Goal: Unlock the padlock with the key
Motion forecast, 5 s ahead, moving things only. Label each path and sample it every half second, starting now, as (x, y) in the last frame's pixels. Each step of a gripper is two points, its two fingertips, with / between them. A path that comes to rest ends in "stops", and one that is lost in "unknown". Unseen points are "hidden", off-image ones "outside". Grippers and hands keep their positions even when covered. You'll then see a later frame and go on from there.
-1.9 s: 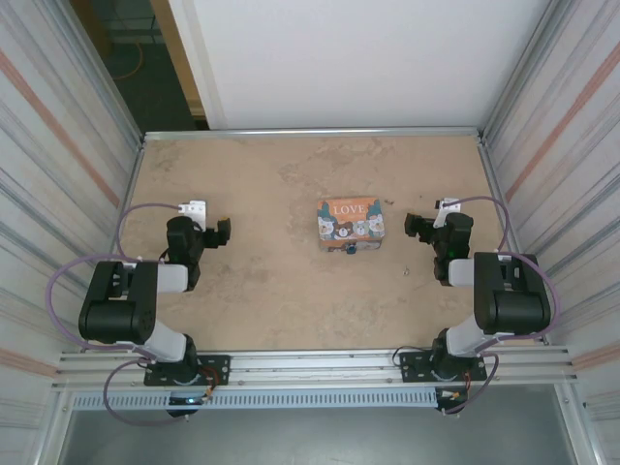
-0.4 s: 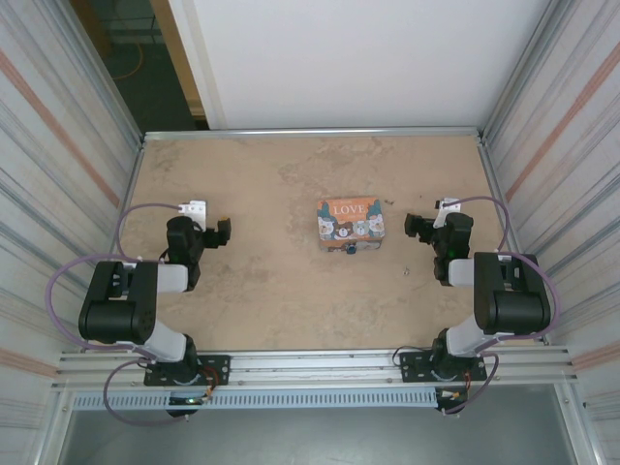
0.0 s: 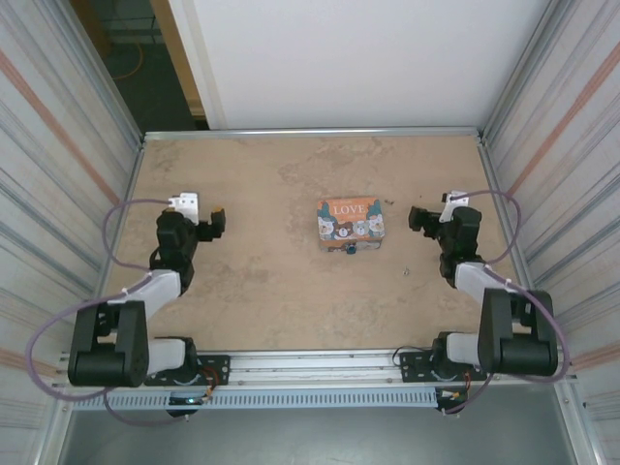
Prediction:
orange LOVE tin box: (351, 224) (351, 224) (351, 224) (343, 225) (335, 227) (327, 228) (322, 228) stops
small blue padlock: (351, 249) (351, 249) (351, 249) (341, 249) (331, 250) (321, 250) (315, 251) stops
robot's left gripper: (183, 208)/(217, 209) (201, 201)/(230, 193) (287, 234)/(311, 228) (319, 228)/(341, 222) (319, 229)/(341, 221) (296, 223)/(318, 213) (283, 219)/(304, 208) (255, 206)/(278, 200) (237, 210)/(262, 206) stops
robot's right gripper: (418, 208)/(450, 211) (411, 206)/(439, 215) (389, 215)/(413, 228) (372, 214)/(395, 227) (359, 219)/(379, 230) (330, 235)/(352, 242) (326, 231)/(350, 238) (380, 233)/(405, 242) (403, 262)/(419, 268) (397, 261)/(411, 266) (394, 264)/(406, 268)

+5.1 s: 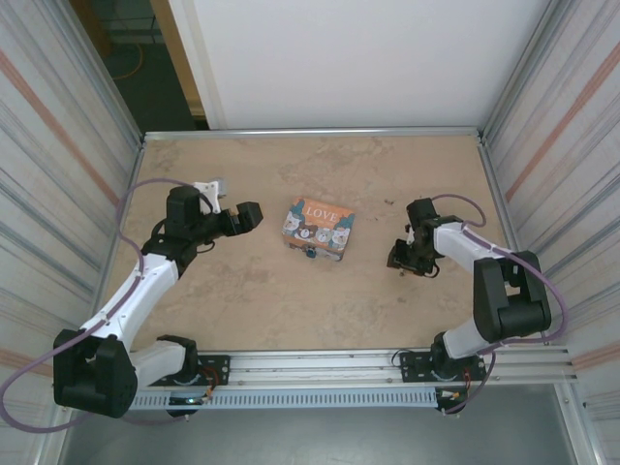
small silver key: (402, 272) (403, 273) (403, 274) hidden hidden hidden hidden hidden hidden (318, 210) (313, 208)
robot's left gripper: (237, 215)/(262, 211) (238, 215)/(262, 211) (237, 215)/(261, 211) (237, 215)/(261, 211) (238, 216)/(261, 211) (250, 210)/(267, 203) (283, 196)/(294, 196) (311, 204)/(317, 206) (318, 208)/(322, 210) (321, 209)/(321, 209) (301, 196)/(301, 196)
robot's right gripper: (392, 266)/(405, 269) (395, 272)/(407, 275) (399, 272)/(406, 273) (401, 274)/(402, 274) (397, 258)/(397, 258) (360, 224)/(360, 224) (331, 219)/(331, 219) (326, 221)/(326, 221) (324, 218)/(324, 218) (321, 217)/(323, 214) (345, 202)/(360, 190)

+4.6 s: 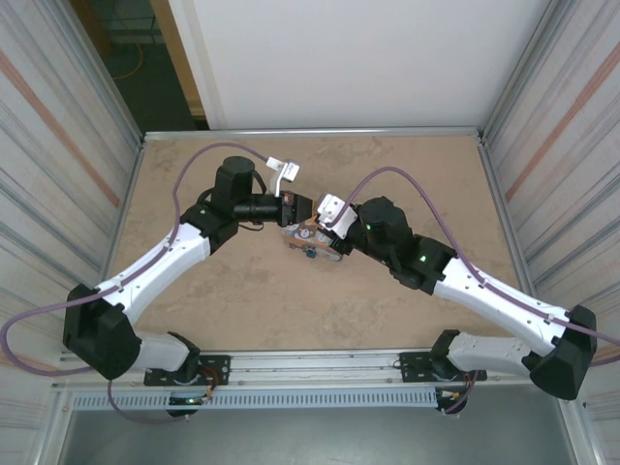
small silver key: (318, 210) (312, 207) (307, 204) (302, 201) (301, 201) (301, 201) (302, 204) (303, 208) hidden hidden hidden
robot's left gripper: (320, 209)/(321, 209) (299, 195)/(299, 195) (297, 198)/(297, 198) (297, 199)/(298, 199) (298, 198)/(298, 198) (298, 198)/(298, 199) (298, 199)/(298, 199) (278, 193)/(288, 198) (270, 236)/(286, 237) (294, 254)/(309, 255) (297, 242)/(311, 243)
robot's right gripper: (320, 217)/(324, 210) (348, 198)/(362, 187) (321, 209)/(328, 202) (304, 210)/(309, 203) (298, 210)/(303, 205) (297, 207)/(300, 204) (297, 206)/(297, 205) (309, 211)/(309, 211) (334, 221)/(334, 221) (332, 226)/(332, 226) (332, 228)/(332, 228)

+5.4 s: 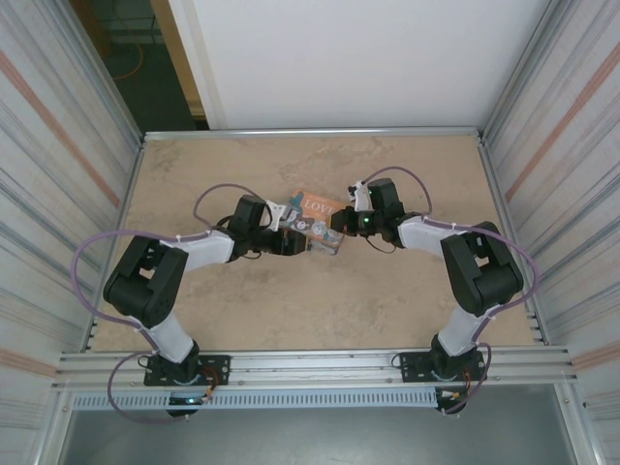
small silver key: hidden hidden hidden hidden hidden hidden hidden hidden (336, 237) (337, 251) (336, 268)
robot's left gripper: (293, 242)/(307, 245) (294, 246)/(310, 252) (295, 244)/(311, 249) (299, 241)/(312, 246) (300, 240)/(310, 243) (304, 239)/(313, 242) (306, 240)/(312, 242) (312, 247)/(318, 247) (313, 251)/(318, 250) (311, 247)/(316, 245) (309, 245)/(314, 243)
robot's right gripper: (328, 223)/(328, 223) (325, 220)/(325, 220) (324, 220)/(324, 220) (323, 219)/(323, 219) (323, 219)/(323, 219) (323, 218)/(323, 218) (324, 218)/(324, 218) (331, 220)/(331, 220) (341, 233)/(341, 233) (337, 252)/(337, 252) (340, 273)/(340, 273)

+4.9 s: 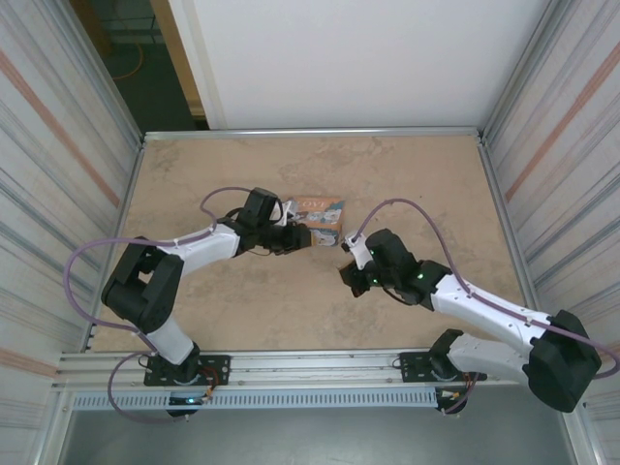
small silver key: (337, 267) (332, 272) hidden hidden (323, 251) (321, 248) (320, 244) stops
robot's right gripper: (341, 270)/(341, 270) (335, 275)/(335, 275) (330, 271)/(330, 271) (327, 264)/(327, 264) (324, 254)/(324, 254) (321, 250)/(321, 250) stops

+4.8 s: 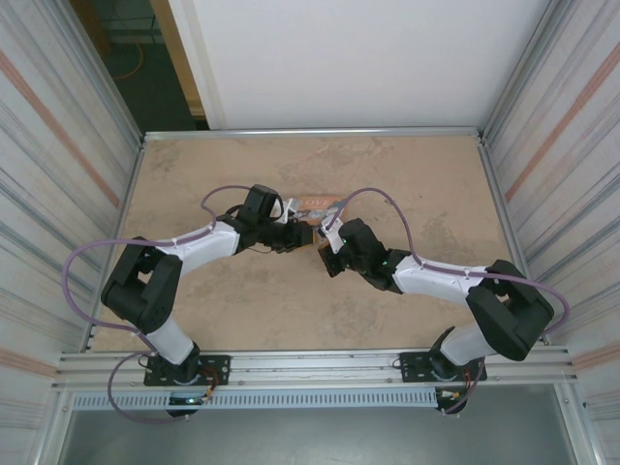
small blue padlock: hidden hidden hidden hidden (318, 238) (319, 246) (317, 247) (313, 247) stops
small silver key: (319, 242) (318, 240) (318, 238) (318, 238) (319, 240) (320, 248) (320, 250) (318, 252) stops
robot's left gripper: (312, 243)/(316, 242) (311, 242)/(316, 240) (313, 241)/(317, 239) (314, 235)/(318, 233) (316, 245)/(321, 242) (315, 250)/(322, 245) (306, 248)/(316, 242) (282, 251)/(293, 244) (281, 248)/(289, 240) (284, 256)/(289, 246) (295, 257)/(297, 247)
robot's right gripper: (321, 247)/(321, 247) (319, 244)/(319, 244) (318, 241)/(318, 241) (317, 235)/(318, 235) (321, 246)/(321, 246) (322, 250)/(322, 250) (321, 253)/(321, 253) (319, 254)/(319, 254) (317, 255)/(317, 255) stops

